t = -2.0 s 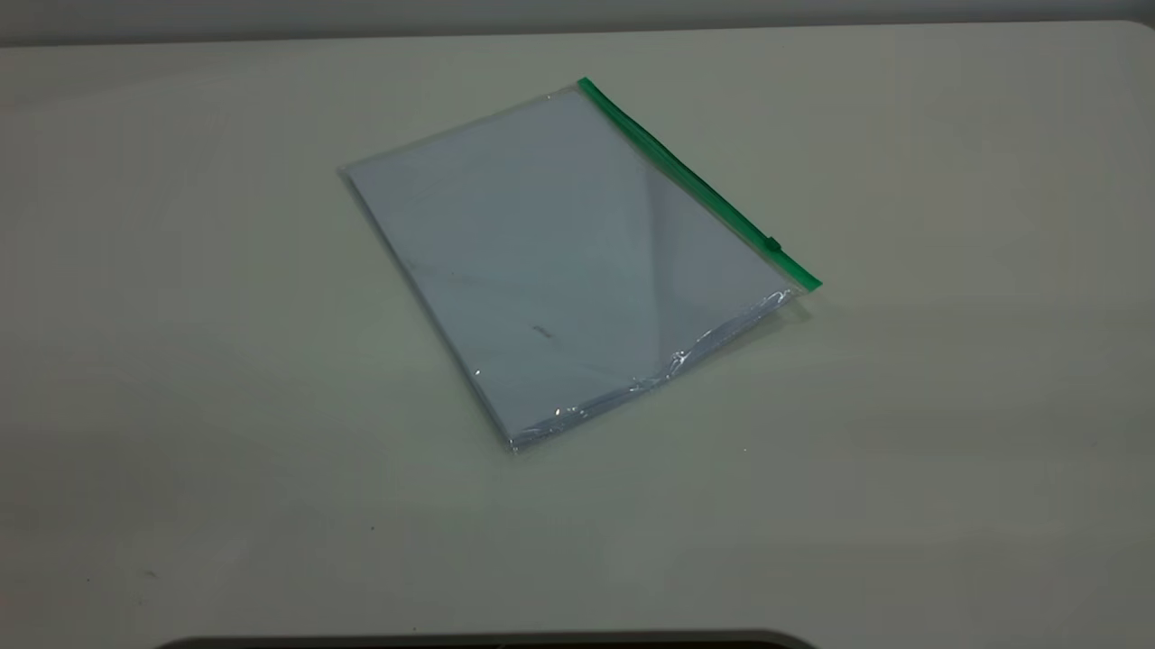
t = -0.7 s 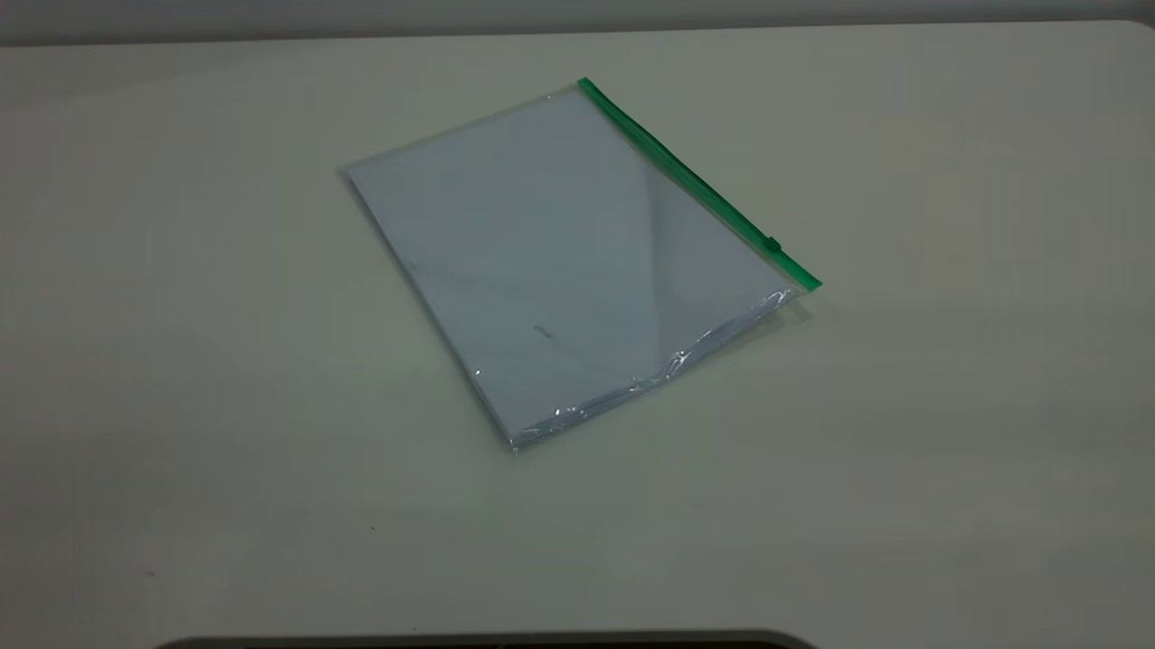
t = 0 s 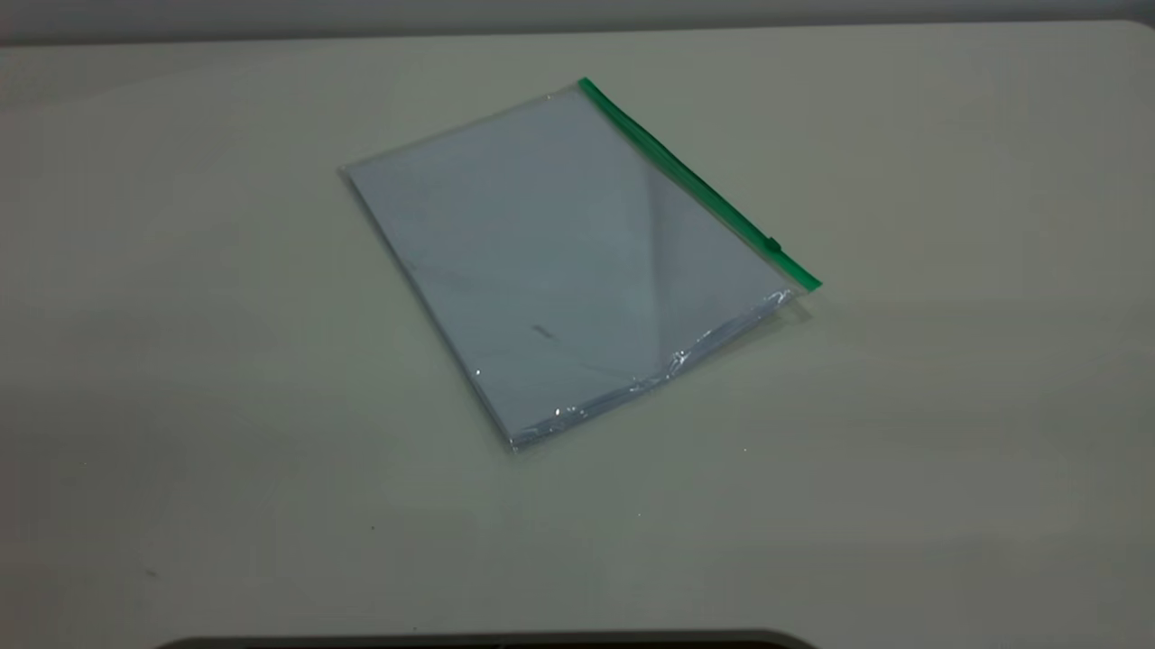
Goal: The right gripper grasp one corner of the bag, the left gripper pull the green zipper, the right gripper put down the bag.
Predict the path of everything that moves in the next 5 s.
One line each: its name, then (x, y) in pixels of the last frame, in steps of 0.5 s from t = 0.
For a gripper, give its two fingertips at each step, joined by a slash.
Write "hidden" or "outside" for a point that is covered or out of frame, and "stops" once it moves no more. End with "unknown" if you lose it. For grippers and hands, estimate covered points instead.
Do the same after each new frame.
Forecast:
clear document bag with green zipper: (565, 258) (565, 258) (565, 258) (565, 258) (565, 258) (565, 258) (565, 255) (561, 274) (627, 224) (555, 235) (547, 218)
robot's right gripper: outside outside (1008, 54)/(1058, 91) (866, 211)/(904, 244) (807, 278)/(839, 308) (753, 295)/(786, 320) (739, 285)/(767, 304) (726, 277)/(728, 278) (828, 105)/(830, 105) (683, 73)/(685, 73) (662, 31)/(664, 31)

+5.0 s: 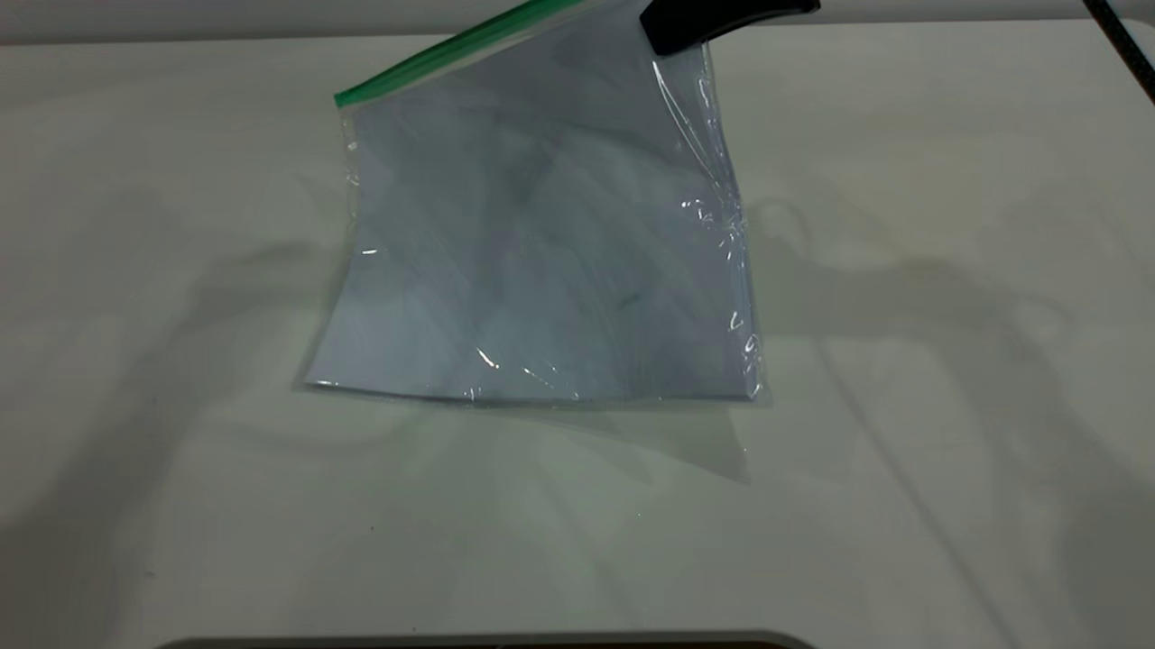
clear document bag with green zipper: (547, 216) (545, 214) (547, 210) (550, 205) (576, 204) (609, 205) (632, 207) (644, 200) (641, 195) (623, 186) (620, 244)
robot's left gripper: outside outside outside outside outside (579, 18)/(582, 20) (523, 75)/(526, 77) (477, 129)/(479, 132) (414, 169)/(417, 172) (359, 180)/(362, 184) (326, 102)/(351, 120)
robot's right gripper: (661, 30)/(663, 31) (656, 31)/(658, 31) (658, 30)/(660, 30) (654, 16)/(656, 17) outside outside outside outside outside outside outside

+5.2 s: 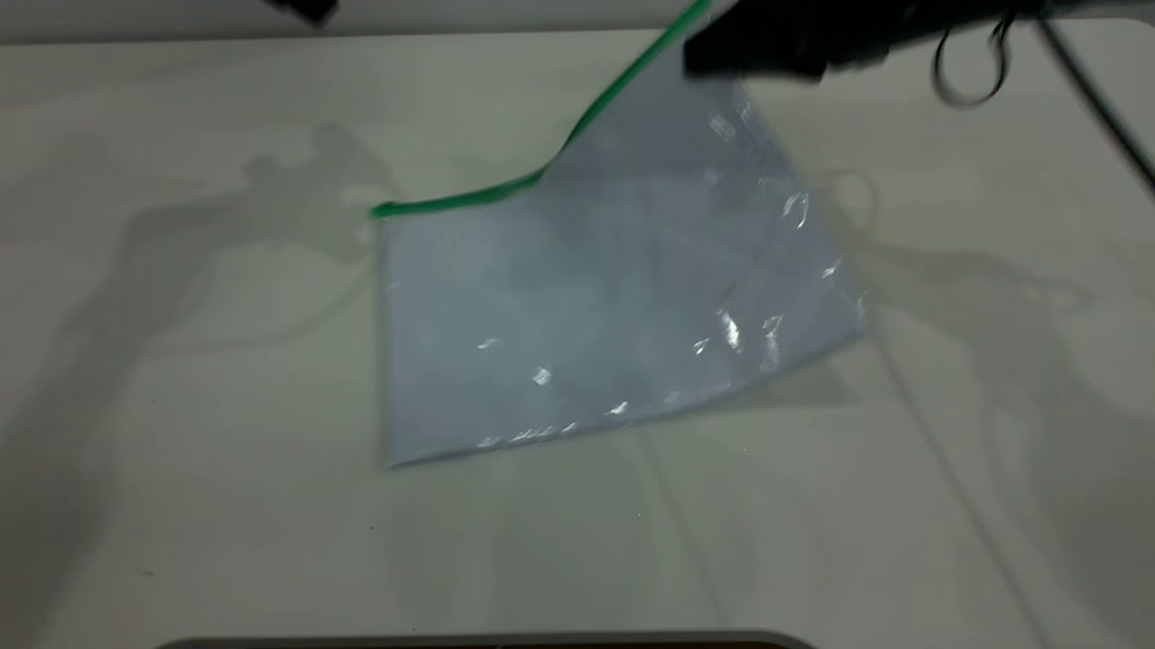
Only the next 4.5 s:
clear document bag with green zipper: (619, 267) (589, 294) (560, 321) (530, 349) stops
robot's left gripper: outside/(334, 12) outside outside outside outside outside outside outside outside outside
robot's right gripper: (695, 55)/(698, 56) (710, 146)/(741, 142) outside outside outside outside outside outside outside outside

